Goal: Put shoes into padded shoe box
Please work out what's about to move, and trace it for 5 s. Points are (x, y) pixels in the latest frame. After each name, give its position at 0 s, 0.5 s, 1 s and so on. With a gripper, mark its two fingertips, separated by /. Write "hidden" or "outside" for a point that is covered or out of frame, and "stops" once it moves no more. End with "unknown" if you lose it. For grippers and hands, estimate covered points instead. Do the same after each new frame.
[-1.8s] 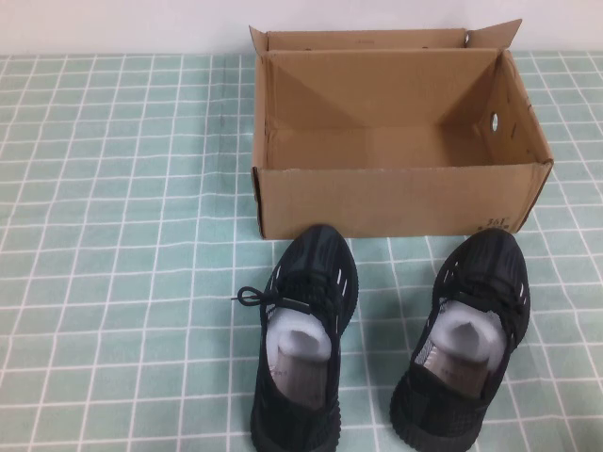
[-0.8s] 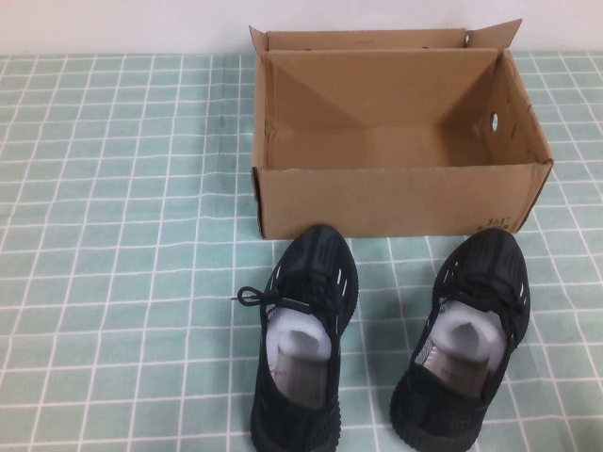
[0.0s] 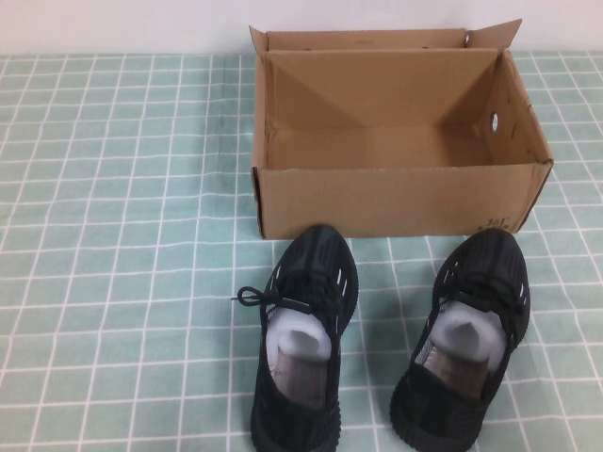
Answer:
black knit sneaker: (462, 341) (462, 341) (462, 341) (462, 341) (462, 341) (462, 341) (462, 341) (429, 322) (390, 201) (374, 82) (390, 85)
robot's right gripper: outside outside outside outside outside (471, 322)/(498, 292) (475, 314)/(482, 306) (475, 302)/(475, 301) (425, 60)/(426, 59) outside (384, 35)/(385, 35)

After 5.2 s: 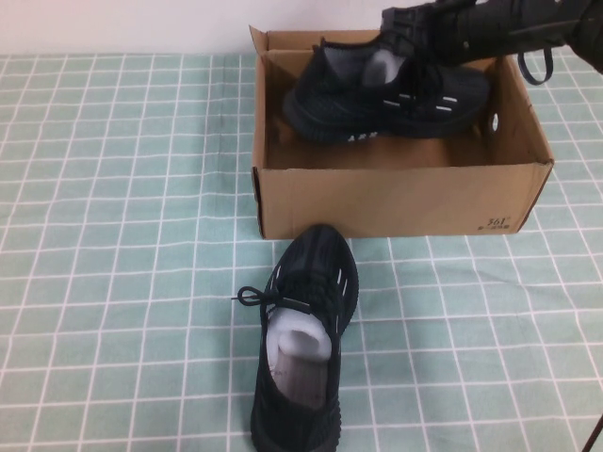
black knit sneaker: (386, 94) (394, 94) (397, 110) (399, 126) stops
robot's right gripper: (389, 50)/(389, 50) (385, 67)/(385, 67) (376, 99)/(383, 101) outside outside outside outside outside stops

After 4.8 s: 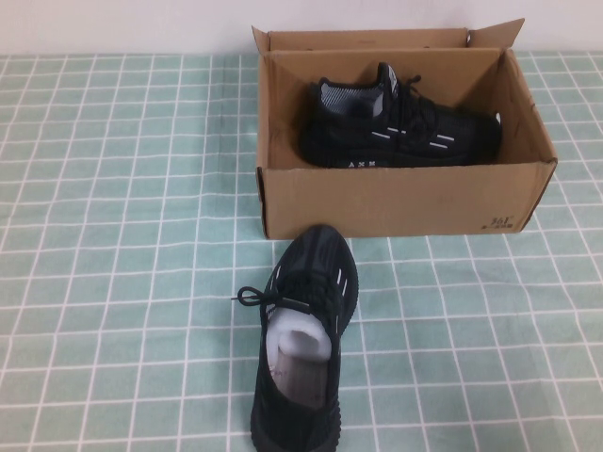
black knit sneaker: (303, 341) (303, 341) (303, 341) (303, 341) (303, 341) (301, 336) (405, 184) (450, 96) (413, 116) (404, 130) (413, 121)
cardboard shoe box: (402, 132) (402, 132) (402, 132) (402, 132) (402, 132) (402, 132) (402, 132) (402, 132) (397, 136) (388, 143) (388, 143)
robot's left gripper: outside (18, 145)/(19, 145) (183, 268)/(183, 268) (262, 277)/(276, 310) (290, 279)/(309, 327) (308, 276)/(310, 279) (450, 145)/(450, 145) outside (433, 63)/(434, 63) (437, 76)/(438, 76) (434, 69)/(435, 68)

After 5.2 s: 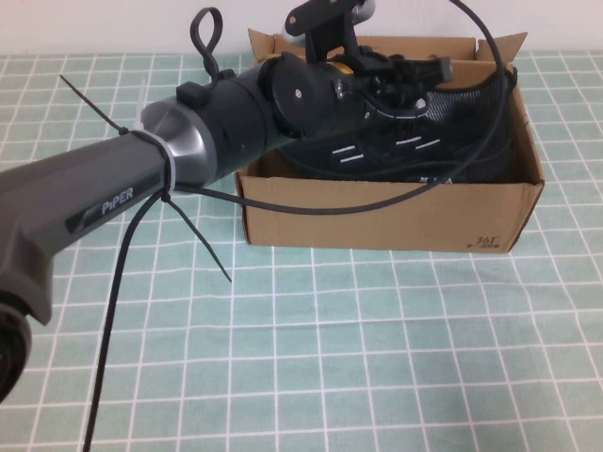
black knit sneaker: (399, 134) (403, 145) (413, 162) stops
robot's left gripper: (438, 81)/(439, 81) (440, 101)/(441, 101) (434, 144)/(437, 143) (382, 113)/(411, 101) (383, 86)/(386, 85) (445, 122)/(447, 121) (444, 167)/(446, 166) outside (211, 12)/(212, 12) (83, 274)/(83, 274) (34, 343)/(35, 343)

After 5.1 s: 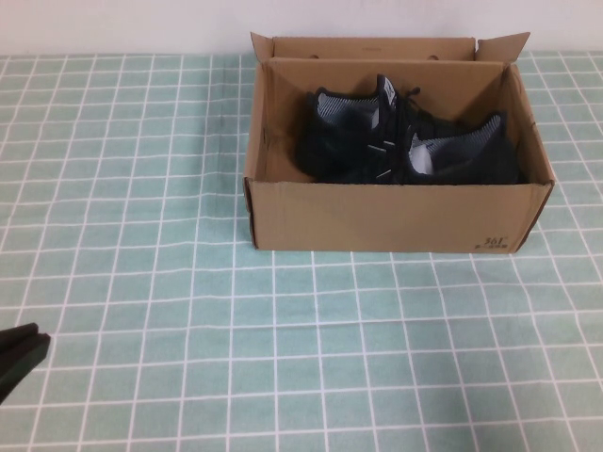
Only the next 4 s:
robot's left gripper: (34, 343)/(34, 343) (29, 340)/(30, 341) outside outside outside stops

